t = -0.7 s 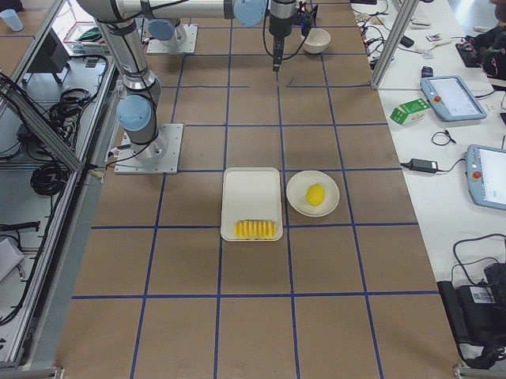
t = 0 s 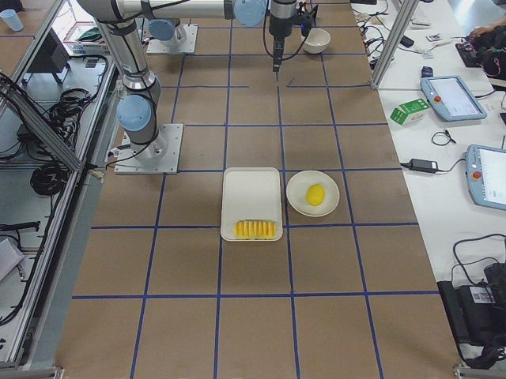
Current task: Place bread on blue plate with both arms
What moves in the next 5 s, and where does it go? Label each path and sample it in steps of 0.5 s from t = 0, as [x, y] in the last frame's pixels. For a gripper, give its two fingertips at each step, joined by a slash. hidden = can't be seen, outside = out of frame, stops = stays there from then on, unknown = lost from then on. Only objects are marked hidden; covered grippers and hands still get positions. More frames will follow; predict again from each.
ridged yellow bread: [255, 230] [255, 230] [255, 230] [255, 230] [255, 230] [255, 230] [255, 230] [256, 225] [260, 211] [265, 180] [272, 139]
right gripper: [276, 72]/[276, 67] [278, 109]/[278, 103] [281, 146]/[281, 140] [280, 184]/[280, 177] [268, 225]/[268, 217] [263, 244]/[263, 235] [263, 243]/[263, 234] [264, 237]/[264, 228] [267, 218]/[267, 211] [273, 184]/[273, 178] [279, 141]/[279, 136]

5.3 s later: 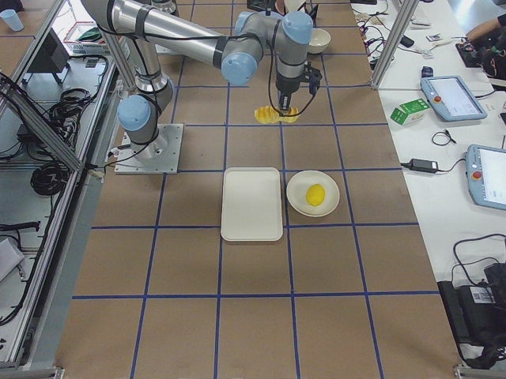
ridged yellow bread: [276, 115] [275, 94] [274, 83] [273, 78] [271, 74] [269, 75] [268, 78] [268, 81] stops
right gripper: [283, 116]/[283, 111] [282, 95]/[282, 90] [280, 84]/[280, 79] [278, 79]/[278, 75] [276, 76]/[276, 72] stops
left gripper: [259, 35]/[259, 32] [263, 55]/[263, 51] [265, 64]/[265, 61] [266, 67]/[266, 64] [267, 69]/[267, 66] [266, 56]/[266, 52] outside outside outside outside outside

